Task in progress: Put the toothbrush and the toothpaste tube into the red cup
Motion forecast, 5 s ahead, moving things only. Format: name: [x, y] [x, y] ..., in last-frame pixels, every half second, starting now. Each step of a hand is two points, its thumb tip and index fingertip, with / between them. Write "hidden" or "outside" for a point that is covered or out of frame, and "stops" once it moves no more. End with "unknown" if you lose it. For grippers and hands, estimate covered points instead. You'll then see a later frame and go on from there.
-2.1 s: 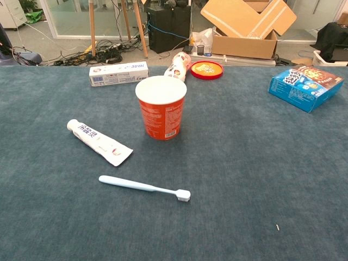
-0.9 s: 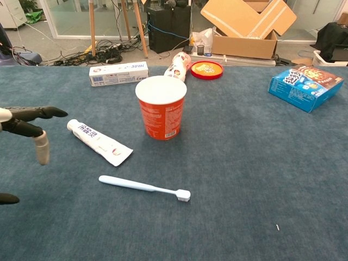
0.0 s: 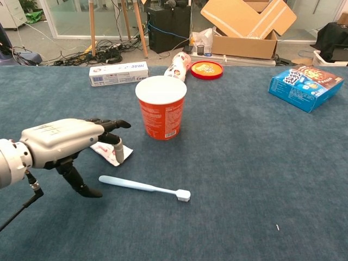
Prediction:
light blue toothbrush: [145, 188] [145, 188] [145, 188] [145, 188] [145, 188] [145, 188] [144, 188] [144, 189] [141, 184] [141, 175] [148, 128]
five-fingered robot hand: [101, 195]/[120, 162] [118, 194]/[130, 167] [129, 192]/[138, 172] [136, 195]/[143, 179] [139, 192]/[144, 179] [140, 193]/[142, 182] [139, 193]/[140, 183] [139, 194]/[138, 184] [139, 191]/[136, 183] [137, 182]/[135, 173] [145, 136]/[141, 127]

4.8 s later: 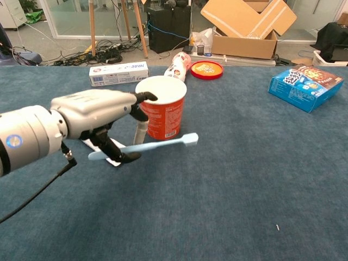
light blue toothbrush: [144, 147] [154, 99] [177, 63] [189, 46] [192, 53] [185, 66] [172, 93] [169, 105] stops
five-fingered robot hand: [140, 155]/[137, 146] [151, 107]/[147, 99] [178, 69]/[172, 63] [190, 53]/[183, 48] [193, 59]/[186, 54] [186, 71]/[180, 66] [180, 77]/[180, 65] [175, 70]/[180, 52] [142, 63]/[157, 34] [73, 79]/[102, 48] [61, 110]/[90, 87]

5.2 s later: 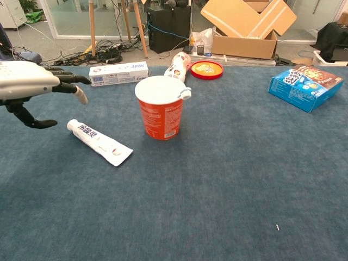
white toothpaste tube: [101, 144] [101, 144] [101, 144] [101, 144] [94, 141] [60, 139] [43, 143] [42, 143] [42, 143] [41, 144] [38, 144]
five-fingered robot hand: [57, 123]/[86, 103] [70, 132]/[96, 114] [72, 141]/[102, 122] [74, 142]/[92, 131] [68, 139]/[77, 129] [32, 137]/[41, 126] [21, 144]/[39, 128] [37, 149]/[61, 124] [43, 152]/[58, 132] [44, 153]/[52, 136] [44, 152]/[47, 136]

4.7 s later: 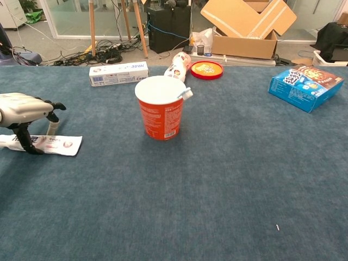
white toothpaste tube: [40, 144] [37, 144] [30, 130] [20, 111] [23, 92] [53, 75] [84, 56] [108, 37] [136, 37] [150, 44] [152, 50]
five-fingered robot hand: [44, 153]/[49, 136] [43, 152]/[45, 135] [36, 139]/[37, 119] [25, 116]/[22, 96] [29, 97]/[24, 77] [60, 84]/[55, 64] [92, 66]/[85, 46] [116, 44]/[109, 26] [144, 42]/[137, 27] [158, 51]/[151, 36] [160, 58]/[153, 43]

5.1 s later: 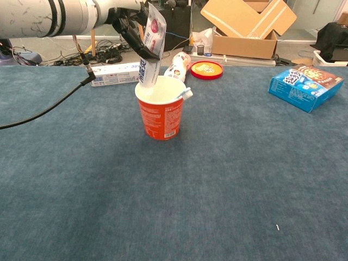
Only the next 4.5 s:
light blue toothbrush: [170, 105] [165, 102] [166, 105] [167, 107] [170, 105] [174, 102] [175, 98] stops
white toothpaste tube: [152, 51] [144, 68] [149, 79] [152, 89] [152, 92] [164, 93] [171, 94] stops
five-fingered robot hand: [159, 59]/[152, 44] [152, 72]/[146, 60] [155, 85]/[150, 71] [158, 95]/[153, 81] [156, 99]/[153, 85] [154, 99]/[153, 87] [152, 98]/[152, 86] [150, 95]/[150, 84] [145, 87]/[145, 75] [101, 66]/[105, 51]

